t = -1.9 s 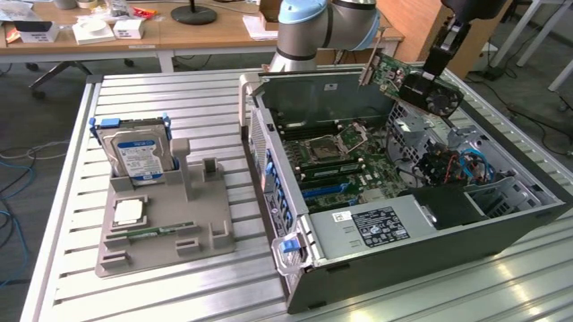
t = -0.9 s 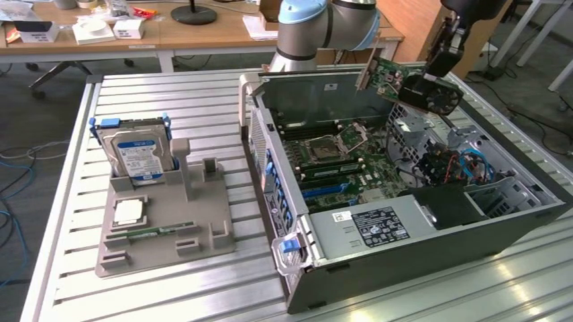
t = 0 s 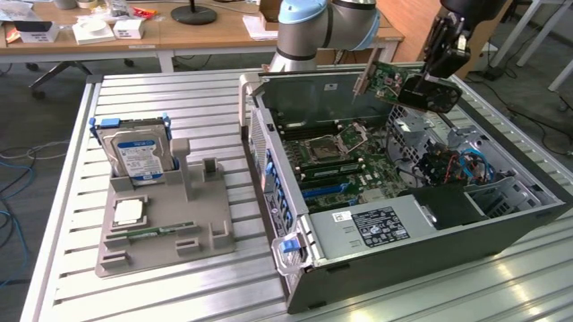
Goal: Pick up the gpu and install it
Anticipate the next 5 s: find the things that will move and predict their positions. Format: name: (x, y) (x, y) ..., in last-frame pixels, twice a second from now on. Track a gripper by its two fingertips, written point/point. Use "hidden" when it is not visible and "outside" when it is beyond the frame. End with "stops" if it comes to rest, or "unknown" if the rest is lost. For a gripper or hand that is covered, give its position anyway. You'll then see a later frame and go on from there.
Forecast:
green graphics card with black fan: (409, 87) (409, 87) (408, 87) (407, 88) (407, 88) (406, 89) (406, 89) (407, 90) (405, 92) (401, 94) (396, 97)
gripper: (421, 85)/(422, 90) (420, 85)/(422, 91) (419, 86)/(422, 91) (419, 86)/(422, 92) (418, 86)/(423, 92) (418, 87)/(423, 93) (418, 87)/(423, 93) (419, 88)/(424, 94) (417, 89)/(422, 95) (413, 92)/(419, 98) (407, 95)/(413, 101)

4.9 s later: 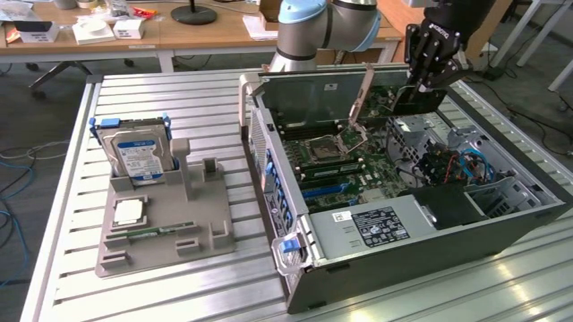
green graphics card with black fan: (397, 97) (392, 98) (387, 100) (382, 102) (380, 105) (379, 107) stops
gripper: (409, 94)/(414, 100) (402, 96)/(407, 102) (395, 98)/(400, 104) (392, 99)/(397, 105) (390, 101)/(395, 108) (388, 104)/(393, 110) stops

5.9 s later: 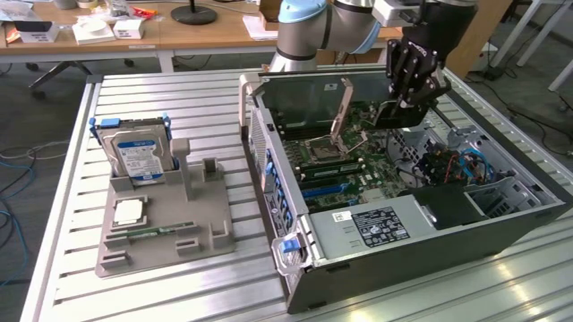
green graphics card with black fan: (381, 113) (379, 116) (378, 119) (376, 120) (375, 121) (373, 122) (371, 123) stops
gripper: (392, 109)/(396, 115) (390, 112)/(395, 119) (389, 116)/(393, 122) (388, 117)/(393, 123) (386, 118)/(390, 125) (382, 119)/(386, 126) stops

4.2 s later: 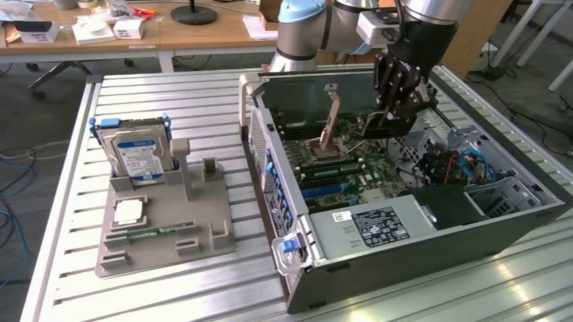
green graphics card with black fan: (369, 123) (369, 124) (368, 125) (368, 126) (367, 127) (365, 128) (364, 128) (362, 129) stops
gripper: (379, 120)/(384, 126) (379, 120)/(384, 126) (379, 122)/(383, 128) (378, 123)/(382, 130) (377, 123)/(381, 130) (374, 124)/(378, 130) (374, 124)/(378, 131) (373, 126)/(377, 133) stops

